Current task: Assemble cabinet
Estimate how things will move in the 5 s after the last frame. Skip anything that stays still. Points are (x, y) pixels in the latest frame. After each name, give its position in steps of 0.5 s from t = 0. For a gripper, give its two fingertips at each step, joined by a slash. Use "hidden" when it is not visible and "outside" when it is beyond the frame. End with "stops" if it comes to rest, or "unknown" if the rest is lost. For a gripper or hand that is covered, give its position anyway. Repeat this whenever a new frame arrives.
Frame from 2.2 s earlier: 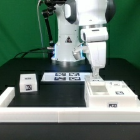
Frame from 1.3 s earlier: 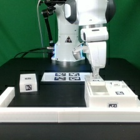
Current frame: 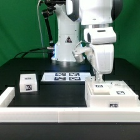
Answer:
white cabinet door: (97, 83) (100, 87) (100, 88) stops
gripper: (98, 81)/(98, 81) (102, 86)/(101, 85) (102, 87)/(102, 86) (101, 84)/(97, 80) (90, 73)/(92, 70) (99, 74)/(102, 71) (94, 74)/(105, 71) (89, 75)/(108, 72) (90, 77)/(113, 73) (90, 81)/(114, 78) (90, 84)/(114, 81)

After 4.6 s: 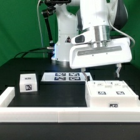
white cabinet body: (112, 95) (112, 95) (111, 94) (111, 94) (110, 94) (109, 91) (108, 88) (108, 84) (111, 83) (108, 82) (110, 82)
white cabinet door: (100, 88) (100, 88) (100, 88) (100, 88) (99, 87) (98, 85) (97, 82) (98, 80) (101, 80) (98, 80) (100, 79)
gripper: (90, 81)/(114, 78) (90, 87)/(114, 84) (92, 95)/(116, 91) (93, 95)/(113, 93) (99, 95)/(105, 94) (102, 94)/(102, 94) (102, 81)/(102, 81) (103, 68)/(103, 68) (107, 66)/(107, 66) (103, 62)/(103, 62) (110, 60)/(110, 60)

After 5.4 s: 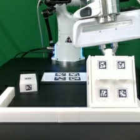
white cabinet body: (111, 81) (111, 81) (108, 83) (110, 87) stops
white cabinet door: (103, 79) (103, 79) (99, 81) (100, 90) stops
gripper: (110, 59)/(110, 59) (108, 58)/(108, 58) (109, 58)/(109, 58) (111, 56)/(111, 56) (108, 57)/(117, 55) (73, 66)/(97, 62) (58, 64)/(83, 60) (48, 67)/(72, 63) (17, 71)/(41, 68) (16, 73)/(40, 69) (15, 81)/(37, 78)

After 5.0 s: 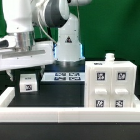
white cabinet top block: (28, 83) (28, 83) (28, 83) (33, 73) (49, 57) (64, 49) (78, 44) (89, 40) (99, 39) (107, 43) (115, 49)
gripper: (15, 81)/(37, 78) (15, 85)/(38, 82) (20, 85)/(35, 83) (21, 79)/(36, 76) (38, 61)/(55, 58) (53, 53)/(70, 51) (64, 47)/(81, 45) (85, 40)/(104, 38) (89, 41)/(108, 39) (98, 46)/(117, 43) (103, 52)/(122, 48)

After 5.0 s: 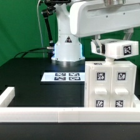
white cabinet body: (110, 87) (109, 87) (107, 87) (105, 87) (104, 87) (104, 87) (105, 86) (107, 86) (110, 87) (112, 87) (113, 87)
white cabinet door: (100, 90) (100, 90) (97, 90) (96, 90) (95, 90) (95, 90) (96, 90) (97, 90) (99, 89) (102, 89) (102, 90)
white cabinet top block: (115, 49) (112, 52) (109, 52) (107, 55) (107, 55) (107, 55) (107, 55) (107, 55) (108, 56) (112, 55) (114, 55)
gripper: (103, 52)/(122, 48) (101, 57)/(119, 53) (98, 55)/(117, 51) (95, 60)/(114, 57) (95, 60)/(114, 57) (95, 60)/(114, 57) (95, 60)/(115, 57) (96, 60)/(118, 57) (99, 60)/(118, 57) (105, 60)/(120, 58) (109, 60)/(116, 58)

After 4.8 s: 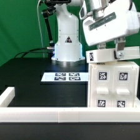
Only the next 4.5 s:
gripper: (107, 60)/(118, 58) (111, 59)/(114, 59) (113, 59)/(115, 59) (114, 49)/(119, 44) (112, 50)/(124, 45) (107, 50)/(127, 43) (107, 43)/(128, 34) (103, 44)/(133, 34) (102, 44)/(135, 37) (101, 43)/(130, 38)

